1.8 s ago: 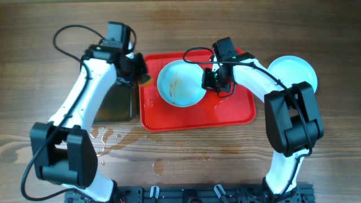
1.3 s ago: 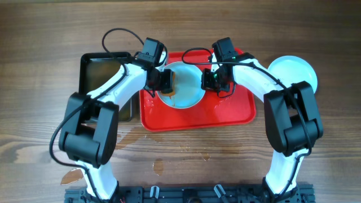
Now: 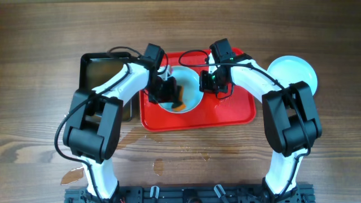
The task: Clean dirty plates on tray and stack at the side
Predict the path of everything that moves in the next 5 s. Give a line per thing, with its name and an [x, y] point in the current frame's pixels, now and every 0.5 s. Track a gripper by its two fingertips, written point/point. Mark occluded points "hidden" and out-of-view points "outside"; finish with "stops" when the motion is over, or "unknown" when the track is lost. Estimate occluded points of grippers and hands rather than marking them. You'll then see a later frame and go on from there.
light blue plate: [180, 89] [178, 90] [179, 92] [179, 89] [178, 90] [179, 88] [179, 86] [179, 82] [178, 81] [196, 71] [213, 59]
orange and green sponge: [178, 98] [174, 92] [169, 97] [175, 92] [169, 90] [178, 94] [168, 91] [141, 87] [136, 85] [131, 81] [127, 77]
robot's left gripper: [178, 100]/[178, 100] [174, 77]/[174, 77] [162, 97]/[162, 97] [179, 98]/[179, 98] [164, 85]/[164, 85] [179, 104]/[179, 104] [165, 83]/[165, 83] [134, 84]/[134, 84] [133, 80]/[133, 80] [132, 75]/[132, 75] [122, 72]/[122, 72]
robot's right gripper: [201, 90]/[202, 90] [202, 89]/[202, 89] [200, 90]/[201, 90] [202, 89]/[202, 89] [201, 89]/[201, 89] [201, 90]/[201, 90] [201, 88]/[202, 88] [200, 83]/[202, 84] [201, 79]/[201, 79] [227, 63]/[227, 63] [229, 59]/[229, 59]

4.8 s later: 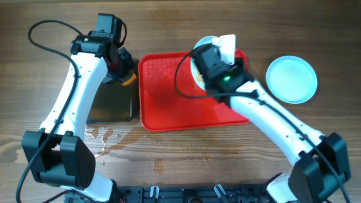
light blue plate: [209, 64] [219, 51] [190, 79] [242, 68] [298, 70] [290, 78] stops
orange and green sponge: [127, 77] [127, 77] [127, 77] [127, 77] [127, 77] [126, 77] [120, 80] [119, 92] [117, 93] stops
robot's left gripper: [123, 72]/[123, 72] [122, 72]/[122, 72] [122, 72]/[122, 72] [122, 72]/[122, 72] [122, 72]/[122, 72] [122, 72]/[122, 72] [112, 75]/[112, 75] [114, 93]/[117, 92] [96, 82]/[122, 71] [85, 71]/[113, 58] [85, 71]/[113, 58]
robot's right gripper: [234, 62]/[234, 62] [234, 56]/[234, 56] [215, 68]/[215, 68] [279, 69]/[279, 69] [327, 83]/[327, 84] [302, 87]/[310, 93] [255, 62]/[275, 71] [248, 62]/[274, 70] [252, 60]/[279, 67] [289, 62]/[325, 68] [291, 64]/[325, 74]

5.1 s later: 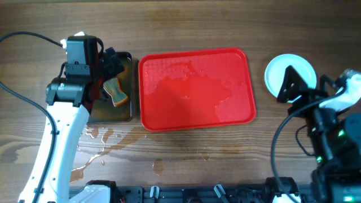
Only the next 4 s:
robot's left gripper: [85, 71]/[114, 58] [85, 71]/[114, 58] [85, 71]/[114, 58] [85, 71]/[114, 58] [63, 80]/[96, 66] [74, 104]/[104, 97] [86, 106]/[117, 104] stops
robot's right gripper: [288, 68]/[321, 76] [259, 100]/[289, 97] [253, 104]/[281, 102] stops

